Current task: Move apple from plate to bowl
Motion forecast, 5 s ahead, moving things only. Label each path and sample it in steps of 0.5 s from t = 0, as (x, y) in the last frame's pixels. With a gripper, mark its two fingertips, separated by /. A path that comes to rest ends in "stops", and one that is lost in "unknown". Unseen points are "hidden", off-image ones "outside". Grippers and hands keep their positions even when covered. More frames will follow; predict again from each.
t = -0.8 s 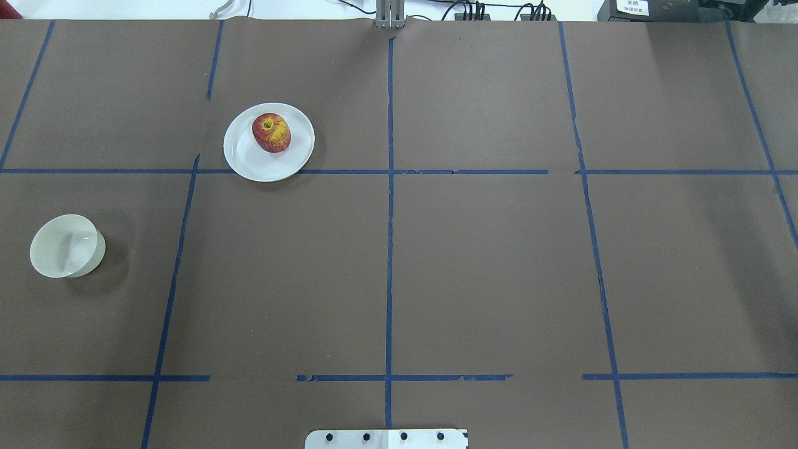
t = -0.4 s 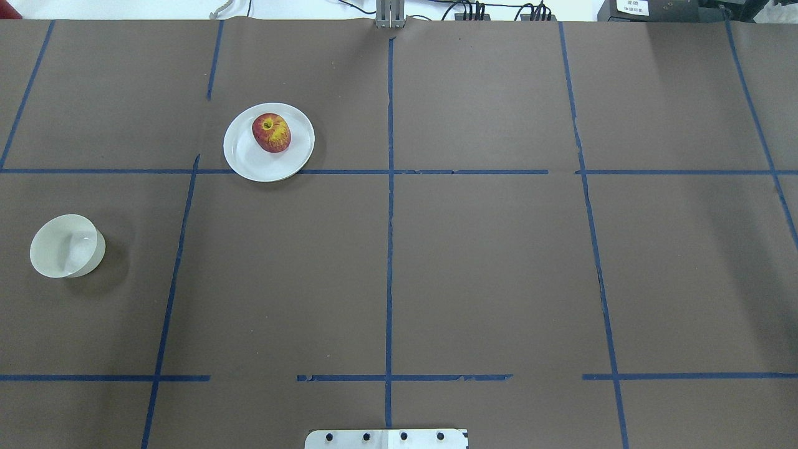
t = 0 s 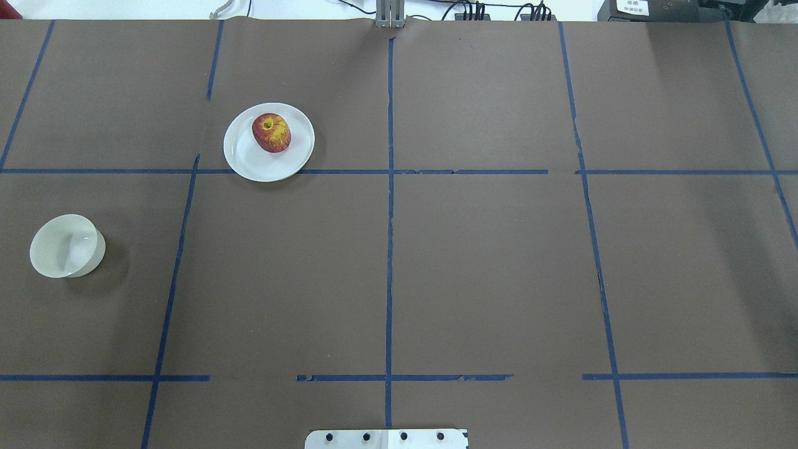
red and yellow apple: (272, 132) (272, 132) (272, 132) (272, 132) (272, 132) (272, 132) (274, 133) (257, 119) (171, 152) (79, 207) (39, 251)
robot's left gripper: outside outside (42, 154)/(90, 148) (187, 143)/(232, 134) (230, 122)/(273, 113) (247, 128)/(288, 120) (257, 142)/(295, 134) (254, 130)/(285, 124) (167, 143)/(199, 139) (45, 223)/(80, 224) (27, 254)/(62, 255)

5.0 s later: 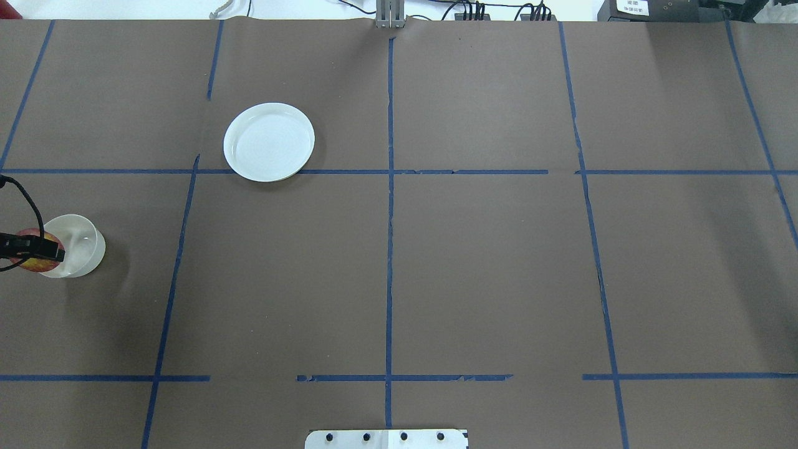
red and yellow apple: (39, 251) (54, 249) (69, 248) stops
robot's left gripper: (27, 254)/(62, 255) (45, 250)/(79, 250) (47, 250)/(84, 250) (37, 249)/(82, 249) outside/(9, 228) outside outside outside outside stops

